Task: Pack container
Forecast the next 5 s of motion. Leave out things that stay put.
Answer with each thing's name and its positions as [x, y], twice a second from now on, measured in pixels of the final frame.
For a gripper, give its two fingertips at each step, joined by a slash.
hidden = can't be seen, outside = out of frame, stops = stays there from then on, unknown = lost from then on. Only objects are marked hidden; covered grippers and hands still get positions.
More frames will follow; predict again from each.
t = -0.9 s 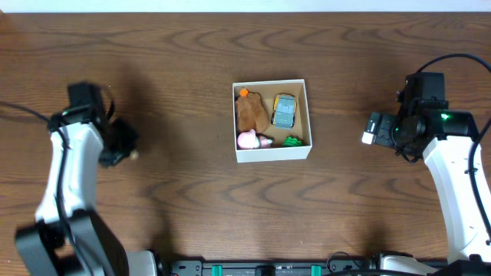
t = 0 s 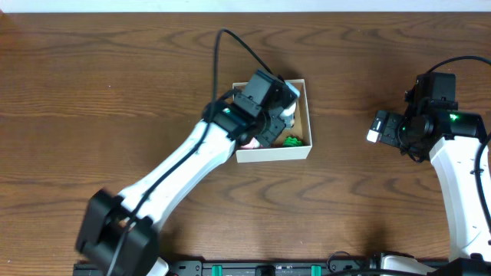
white rattle drum with wooden handle: [281, 119] [281, 133] stops
robot's left gripper: [268, 118]/[275, 124] [236, 102]/[270, 124] [140, 89]/[183, 87] [122, 93]/[165, 88] [107, 149]/[154, 141] [109, 197]/[153, 187] stops
robot's right gripper: [372, 130]/[411, 144] [372, 131]/[411, 144] [354, 111]/[394, 118] [348, 79]/[387, 85] [359, 109]/[408, 114] [363, 166]/[407, 172] [366, 170]/[410, 178] [366, 172]/[410, 179] [359, 168]/[405, 162] [351, 166]/[399, 150] [342, 157]/[387, 143]

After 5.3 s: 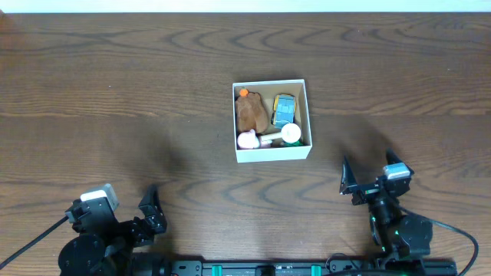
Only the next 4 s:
robot's left gripper: [110, 198]/[153, 187] [110, 198]/[153, 187] [110, 198]/[153, 187] [110, 198]/[153, 187] [110, 198]/[153, 187] [110, 198]/[153, 188] [101, 199]/[146, 188] [121, 167]/[160, 160] [126, 160]/[164, 153]

